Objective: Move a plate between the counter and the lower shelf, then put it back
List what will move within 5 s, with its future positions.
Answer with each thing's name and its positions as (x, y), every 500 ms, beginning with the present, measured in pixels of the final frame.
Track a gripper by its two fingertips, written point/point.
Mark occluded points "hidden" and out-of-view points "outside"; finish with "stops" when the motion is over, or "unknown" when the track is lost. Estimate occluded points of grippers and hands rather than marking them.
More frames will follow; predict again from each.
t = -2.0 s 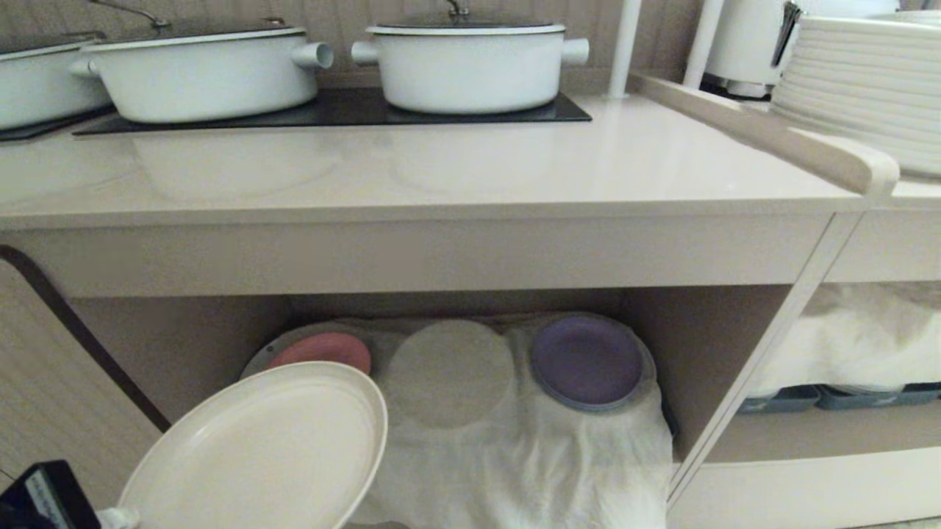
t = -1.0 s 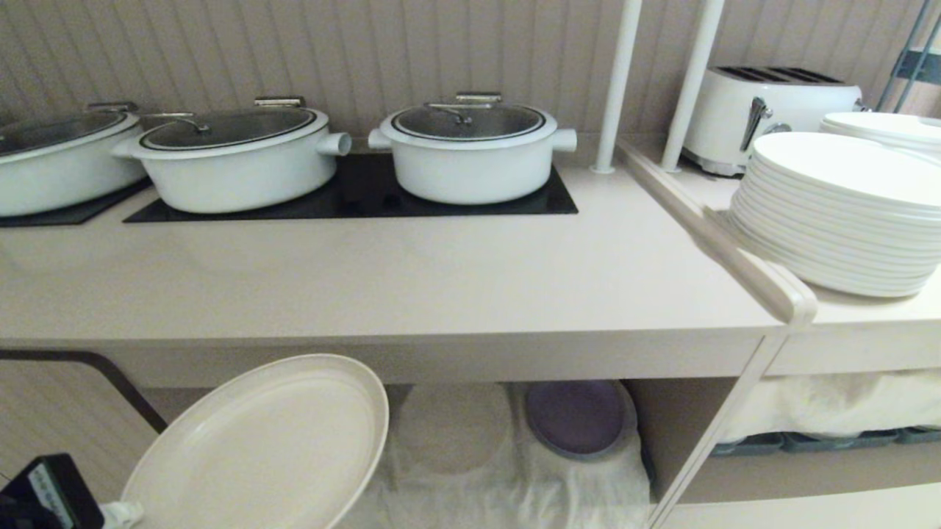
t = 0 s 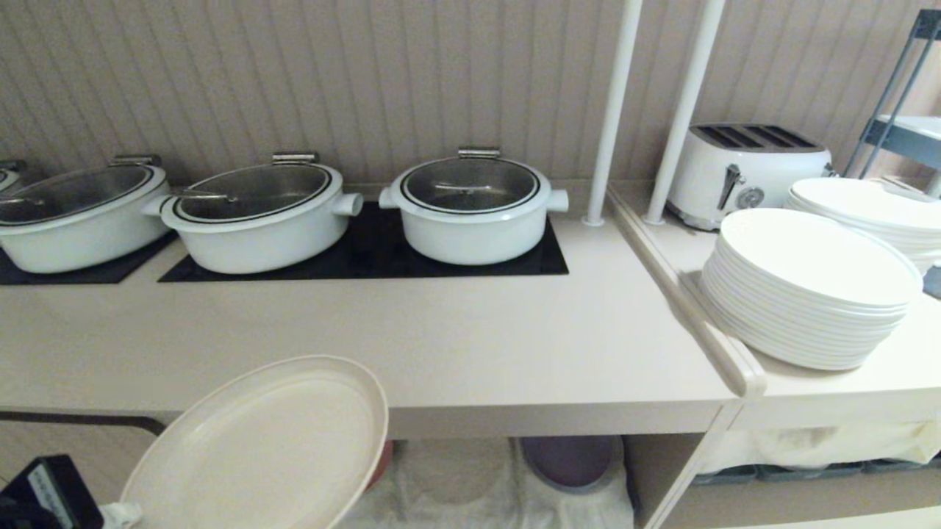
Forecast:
cream plate: (254, 463) (255, 462) (266, 448) (322, 419) (379, 389) (418, 353) (434, 334) (440, 328) (444, 331) (446, 336) (448, 340)
robot's left gripper: (117, 525)/(122, 520) (116, 525)/(121, 520) (133, 506)/(138, 501) (193, 457)/(199, 453) (271, 418)/(276, 414) (339, 369)/(343, 366) (356, 351)/(360, 349) (372, 343)/(376, 340) (377, 344)/(380, 342) (380, 351)/(384, 348) (384, 352)/(387, 350)

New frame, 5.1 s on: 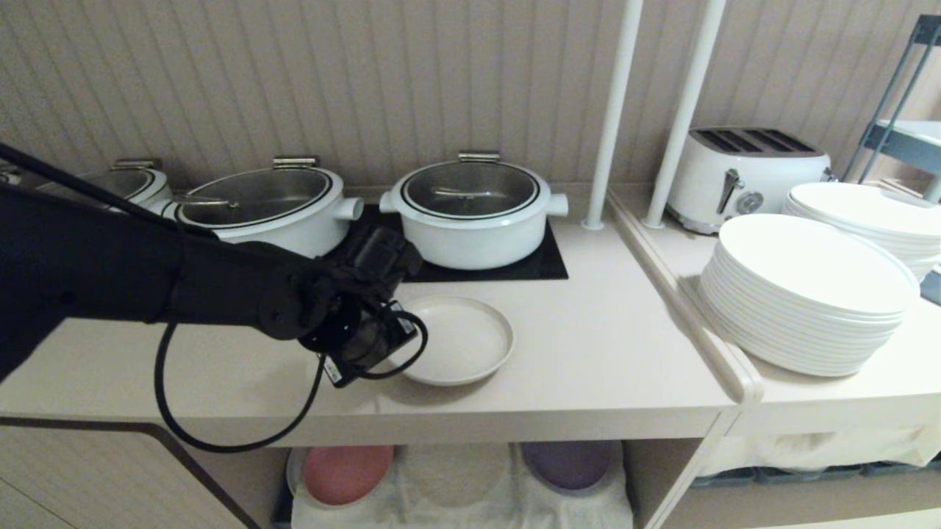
robot's left gripper: (384, 354)/(387, 352) (389, 355)/(392, 353) (391, 360)/(394, 357) (379, 371)/(411, 349) (371, 366)/(421, 332) (359, 361)/(419, 320) (368, 333)/(379, 325) (332, 300)/(335, 299) (218, 271)/(222, 270) (83, 259)/(87, 258) (75, 345)/(78, 345)

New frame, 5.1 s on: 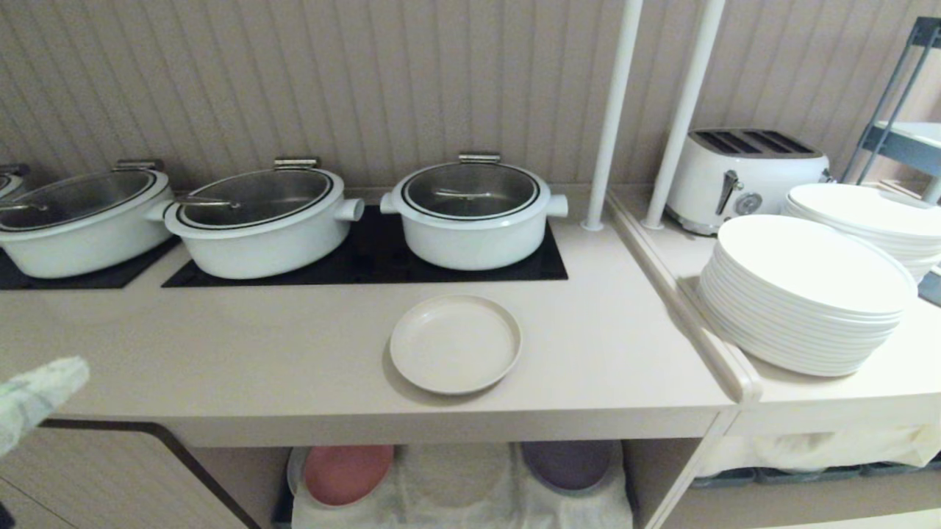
robot's left gripper: (74, 371)/(77, 372) (64, 522)/(67, 523) outside outside outside outside outside stops

